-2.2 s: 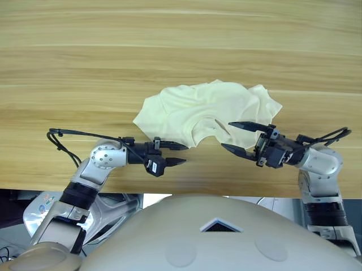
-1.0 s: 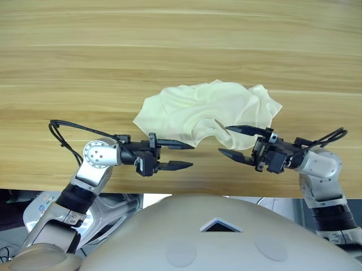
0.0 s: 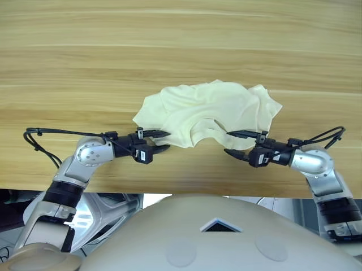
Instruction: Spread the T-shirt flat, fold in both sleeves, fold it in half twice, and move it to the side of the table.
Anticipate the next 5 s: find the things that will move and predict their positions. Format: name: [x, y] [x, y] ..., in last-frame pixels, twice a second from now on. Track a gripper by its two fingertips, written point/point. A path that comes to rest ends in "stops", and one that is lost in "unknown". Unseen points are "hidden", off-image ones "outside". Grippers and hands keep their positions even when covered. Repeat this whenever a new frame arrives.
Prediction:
pale yellow T-shirt: [209, 113] [209, 113] [209, 113] [209, 113] [209, 113] [206, 131] [199, 161] [212, 140] [208, 107] [205, 74] [199, 119]
left gripper: [171, 134]/[170, 146] [175, 137]/[175, 149] [178, 138]/[177, 150] [180, 139]/[179, 151] [179, 138]/[178, 144] [147, 154]/[145, 158] [95, 181]/[92, 187] [143, 93]/[136, 100] [160, 110]/[155, 116] [176, 127]/[173, 131] [146, 163]/[141, 167]
right gripper: [226, 133]/[223, 150] [241, 129]/[236, 146] [246, 129]/[242, 147] [251, 125]/[248, 144] [244, 136]/[246, 145] outside outside [312, 86]/[324, 100] [287, 74]/[296, 84] [263, 61]/[268, 69] [278, 119]/[283, 124]

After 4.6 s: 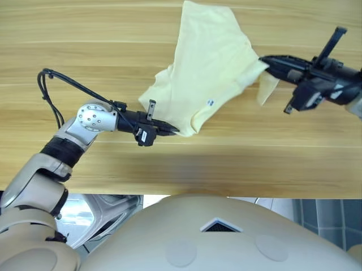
pale yellow T-shirt: [205, 68] [197, 131] [196, 101] [202, 31] [204, 106] [203, 100] [205, 84] [203, 125] [202, 86] [199, 28] [194, 73]
left gripper: [180, 130]/[177, 134] [137, 171]/[132, 176] outside outside [170, 154]/[167, 158] [152, 110]/[148, 112] [138, 20]/[134, 21] [151, 69]/[147, 74] [163, 73]/[160, 77] [174, 73]/[171, 76] [169, 137]/[166, 141]
right gripper: [259, 58]/[262, 66] [283, 134]/[288, 139] outside outside [238, 147]/[244, 151] [279, 109]/[285, 110] [326, 19]/[331, 21] [276, 68]/[283, 73] [259, 57]/[264, 62] [254, 43]/[256, 48] [231, 120]/[235, 124]

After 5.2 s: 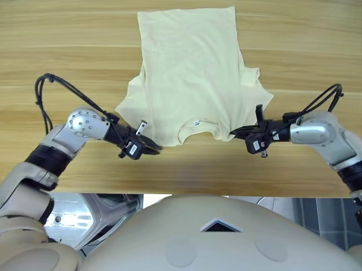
pale yellow T-shirt: [193, 81] [199, 107] stops
left gripper: [163, 148]/[160, 153] [159, 156]/[150, 173] [152, 127]/[149, 153] [145, 97]/[147, 134] [114, 71]/[124, 112] [94, 100]/[99, 130] [114, 101]/[115, 125] [118, 109]/[117, 126] [125, 121]/[122, 126] [131, 122]/[128, 125] [126, 120]/[124, 123]
right gripper: [229, 133]/[233, 137] [226, 173]/[231, 177] [239, 151]/[240, 157] [252, 128]/[250, 138] [271, 80]/[263, 95] [271, 83]/[270, 86] [271, 86]/[269, 89] [270, 88]/[268, 90] [270, 89]/[268, 91] [268, 91]/[266, 94] [265, 94]/[263, 97]

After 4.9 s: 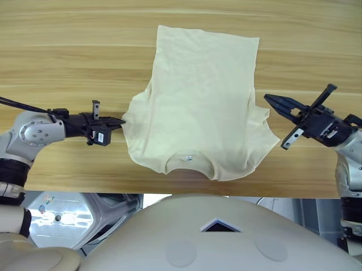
left gripper: [126, 121]/[124, 124] [127, 112]/[125, 116] [144, 112]/[141, 115] [158, 122]/[155, 125] [170, 124]/[167, 127] [177, 124]/[174, 130] [189, 115]/[185, 127] [180, 74]/[180, 110] [168, 81]/[169, 119] [171, 87]/[172, 125] [173, 89]/[174, 127]
right gripper: [265, 94]/[264, 97] [264, 95]/[262, 98] [259, 97]/[257, 100] [258, 96]/[257, 99] [258, 94]/[256, 97] [257, 93]/[255, 96] [256, 94]/[255, 97] [361, 75]/[351, 91] [283, 152]/[278, 167] [284, 138]/[278, 152] [282, 134]/[278, 146]

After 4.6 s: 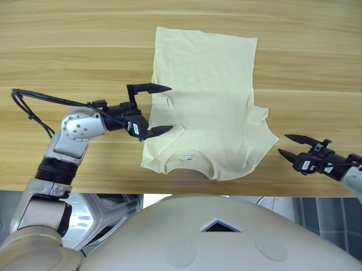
left gripper: [172, 89]/[173, 126] [173, 89]/[174, 127] [174, 90]/[175, 127] [175, 90]/[176, 128] [176, 90]/[177, 127] [176, 89]/[177, 127] [173, 91]/[173, 128] [157, 101]/[154, 137] [141, 111]/[135, 145] [134, 124]/[126, 156] [156, 139]/[145, 168]
right gripper: [284, 135]/[278, 148] [282, 134]/[278, 145] [279, 134]/[278, 142] [277, 133]/[278, 138] [260, 129]/[262, 134] [243, 124]/[245, 129] [235, 121]/[236, 128] [265, 123]/[259, 140] [295, 125]/[281, 152] [303, 132]/[288, 166] [252, 148]/[246, 178]

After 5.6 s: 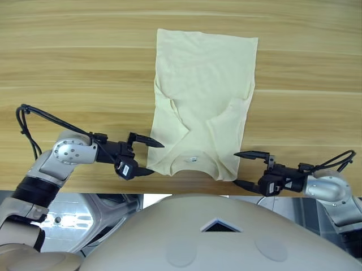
pale yellow T-shirt: [201, 103] [202, 103] [202, 102] [203, 102] [205, 114] [207, 123] [209, 114] [208, 104] [206, 98] [204, 92] [203, 88]
left gripper: [165, 146]/[155, 171] [162, 154]/[156, 168] [159, 157]/[156, 162] [158, 146]/[154, 151] [157, 158]/[152, 165] [158, 159]/[153, 166] [154, 137]/[150, 145] [155, 99]/[152, 106] [158, 67]/[158, 73] [160, 64]/[161, 69] [159, 60]/[161, 65]
right gripper: [233, 154]/[232, 181] [232, 161]/[234, 175] [233, 164]/[238, 170] [244, 159]/[251, 166] [258, 167]/[267, 175] [269, 169]/[279, 179] [275, 142]/[283, 151] [272, 102]/[276, 112] [264, 78]/[264, 85] [253, 71]/[252, 77] [247, 80]/[245, 84]

